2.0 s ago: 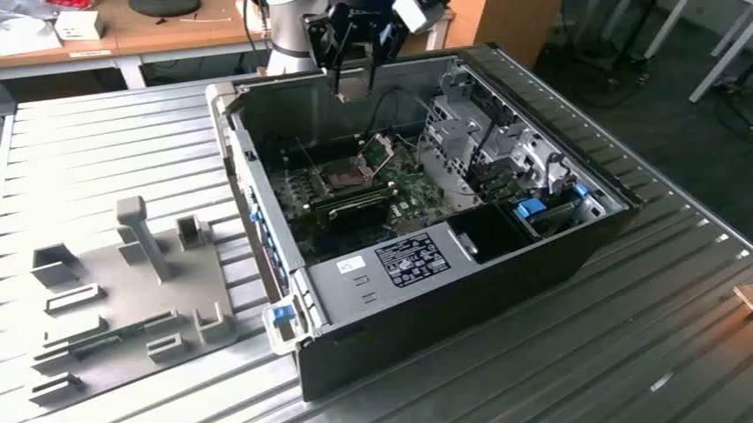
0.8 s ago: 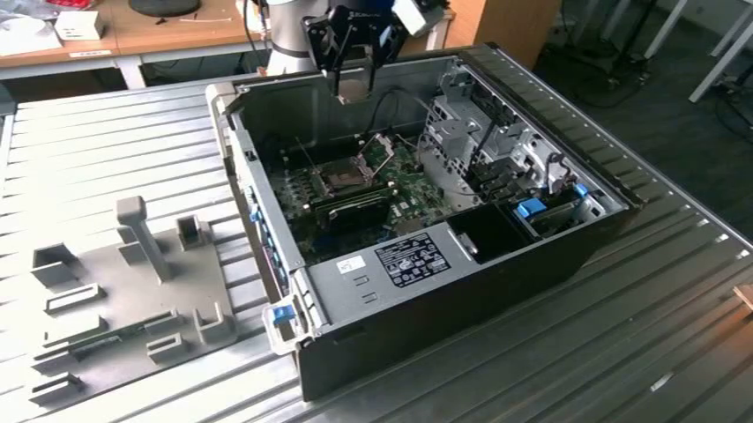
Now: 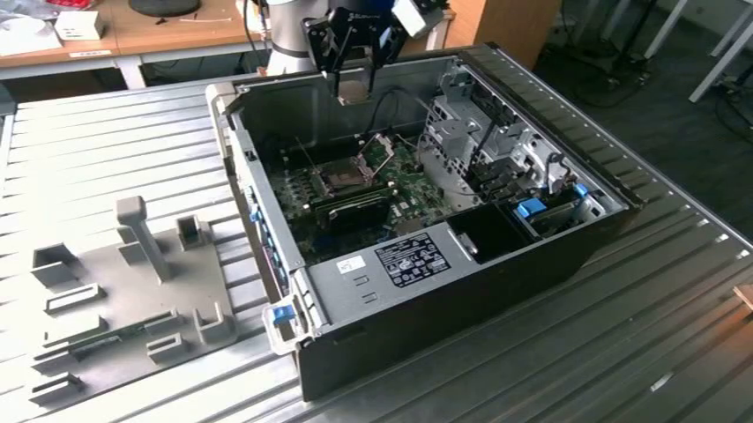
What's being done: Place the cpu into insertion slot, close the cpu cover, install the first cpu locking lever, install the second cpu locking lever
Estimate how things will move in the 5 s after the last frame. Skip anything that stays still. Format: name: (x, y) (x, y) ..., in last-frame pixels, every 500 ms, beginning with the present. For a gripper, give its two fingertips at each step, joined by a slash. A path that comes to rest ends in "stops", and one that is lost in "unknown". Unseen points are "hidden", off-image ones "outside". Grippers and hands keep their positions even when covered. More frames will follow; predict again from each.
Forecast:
square silver CPU: (352, 93) (352, 94) (352, 96) (352, 98) (352, 99) (352, 99) (352, 99) (352, 101) (351, 104) stops
gripper: (364, 92)/(335, 96) (364, 92)/(335, 96) (363, 94)/(335, 98) (363, 97)/(335, 102) (363, 98)/(335, 103) (363, 98)/(335, 103) (363, 99)/(335, 103) (363, 101)/(335, 106) (362, 106)/(335, 111) stops

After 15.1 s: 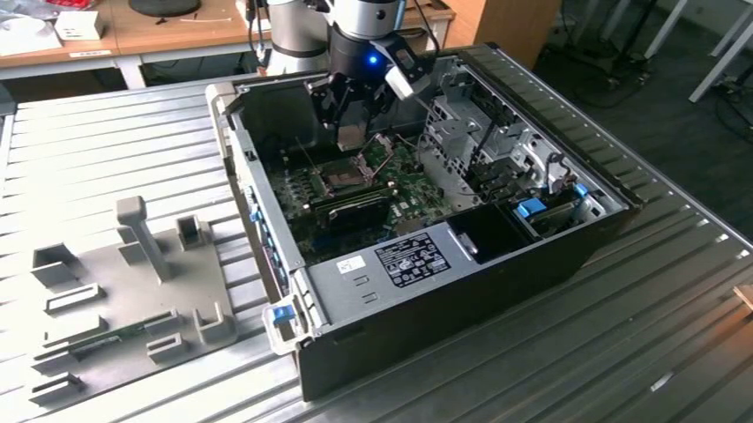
square silver CPU: (351, 137) (351, 138) (351, 139) (351, 143) (351, 147) (350, 151) (350, 153) (348, 155) (346, 156) stops
gripper: (361, 134)/(336, 139) (361, 134)/(336, 139) (361, 135)/(336, 140) (361, 139)/(336, 144) (361, 143)/(336, 149) (360, 147)/(336, 153) (360, 149)/(336, 155) (359, 149)/(335, 155) (357, 150)/(333, 156) (356, 154)/(332, 160) (355, 157)/(332, 163)

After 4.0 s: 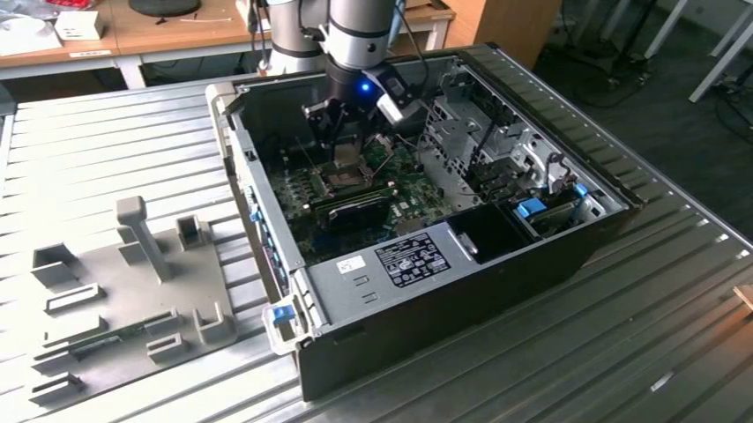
gripper: (357, 150)/(333, 156) (356, 154)/(332, 160) (355, 157)/(332, 163) (355, 157)/(332, 163) (356, 158)/(332, 163) (357, 160)/(332, 163) (358, 161)/(333, 162) stops

